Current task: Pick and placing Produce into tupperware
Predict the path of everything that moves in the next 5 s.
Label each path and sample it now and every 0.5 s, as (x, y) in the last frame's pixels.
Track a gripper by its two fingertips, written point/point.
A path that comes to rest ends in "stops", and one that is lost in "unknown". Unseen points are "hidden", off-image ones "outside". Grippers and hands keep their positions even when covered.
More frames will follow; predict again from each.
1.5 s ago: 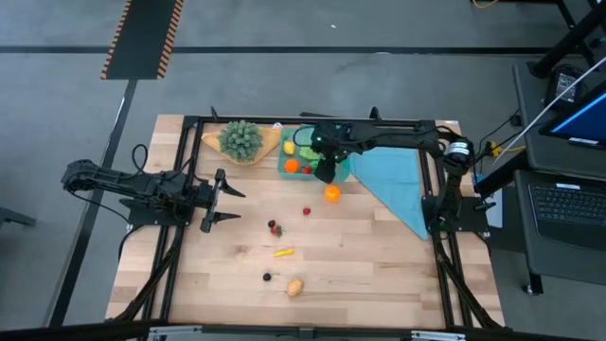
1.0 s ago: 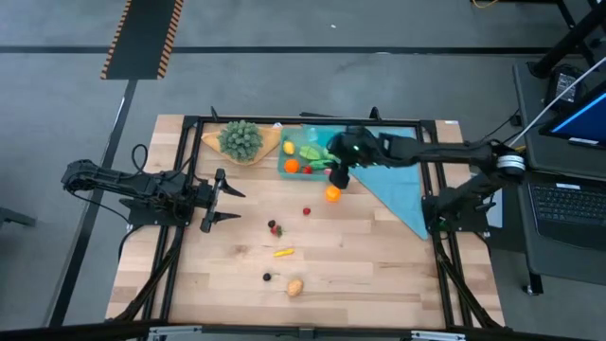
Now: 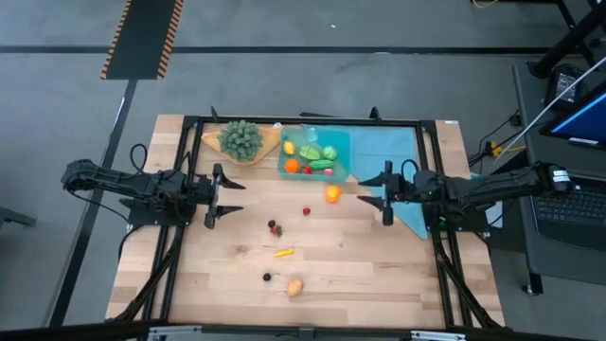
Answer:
robot's left gripper: (246, 189)/(244, 208) (255, 195)/(253, 212) (263, 207)/(262, 226) (265, 221)/(266, 239) (270, 223)/(270, 240) (279, 224)/(276, 241) (279, 221)/(276, 238) (278, 223)/(275, 239) stops

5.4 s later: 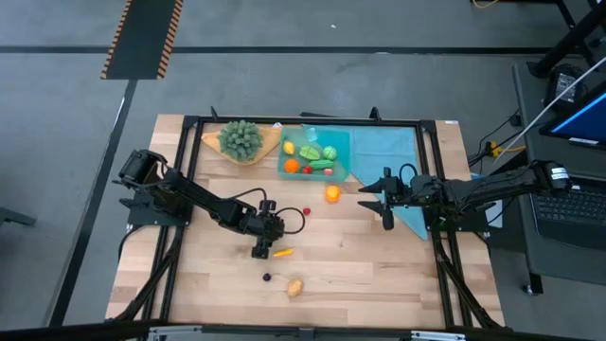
red strawberry with green leaves: hidden hidden hidden hidden (262, 198) (257, 191) (253, 188) (253, 189) (252, 182) (252, 168) (256, 165)
robot's left gripper: (280, 228)/(278, 238) (280, 228)/(278, 237) (279, 229)/(278, 236) (276, 227)/(275, 234) (267, 203)/(266, 210) (257, 187)/(257, 194) (253, 183)/(254, 190) (255, 187)/(255, 194) (255, 180)/(255, 188) (253, 166)/(254, 173) (257, 163)/(259, 170)

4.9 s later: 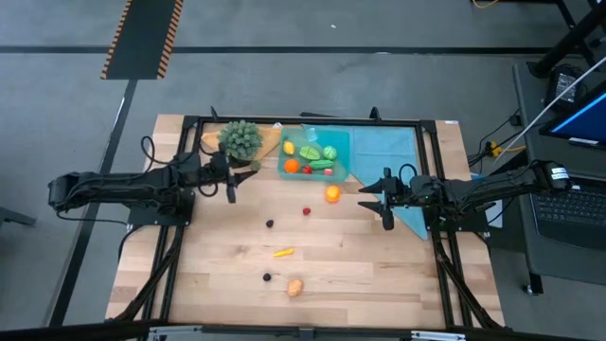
red strawberry with green leaves: (254, 166) (263, 163) (278, 154) (293, 150) (297, 149) (296, 149) (296, 150) (296, 154) (298, 159) (299, 164) (299, 164)
robot's left gripper: (256, 164)/(257, 171) (265, 160)/(266, 167) (278, 154)/(279, 161) (295, 147)/(297, 153) (300, 146)/(301, 152) (296, 147)/(296, 153) (295, 148)/(296, 154) (297, 151)/(297, 158) (301, 156)/(301, 162) (300, 160)/(301, 166) (300, 159)/(301, 167)

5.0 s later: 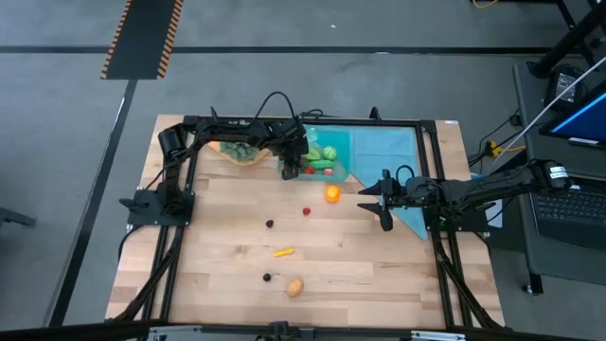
robot's left gripper: (300, 159)/(301, 167) (301, 154)/(301, 161) (296, 142)/(297, 148) (270, 155)/(270, 161) (254, 169)/(254, 174) (243, 173)/(243, 176) (244, 180)/(244, 182) (242, 197)/(242, 197) (243, 199)/(242, 201) (254, 207)/(253, 211) (268, 212)/(266, 219)

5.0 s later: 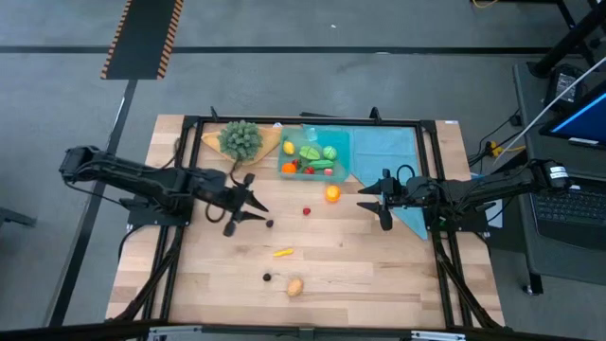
robot's left gripper: (268, 212)/(266, 219) (275, 217)/(273, 227) (271, 209)/(269, 221) (269, 214)/(269, 225) (269, 215)/(270, 225) (270, 217)/(270, 228) (270, 219)/(271, 230) (272, 219)/(272, 229) (272, 220)/(273, 228) (272, 220)/(273, 227) (266, 213)/(266, 218)

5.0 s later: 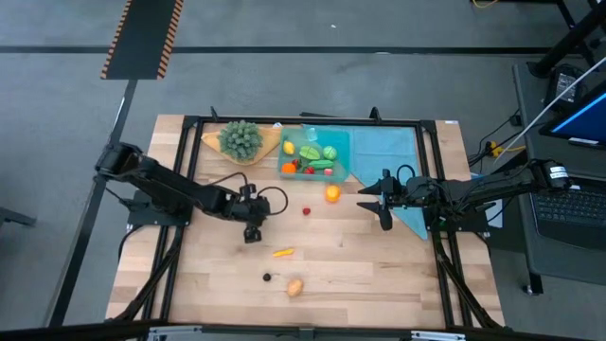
dark blackberry: hidden hidden (257, 191) (258, 193) (258, 191) (261, 180) (272, 169) (290, 158) (298, 155) (295, 156) (289, 156)
robot's left gripper: (266, 213)/(266, 218) (260, 196)/(261, 201) (262, 189)/(262, 194) (263, 194)/(262, 200) (262, 187)/(263, 192) (262, 175)/(263, 180) (275, 167)/(276, 172) (294, 154)/(295, 160) (302, 153)/(303, 158) (298, 155)/(299, 160) (291, 155)/(292, 160)

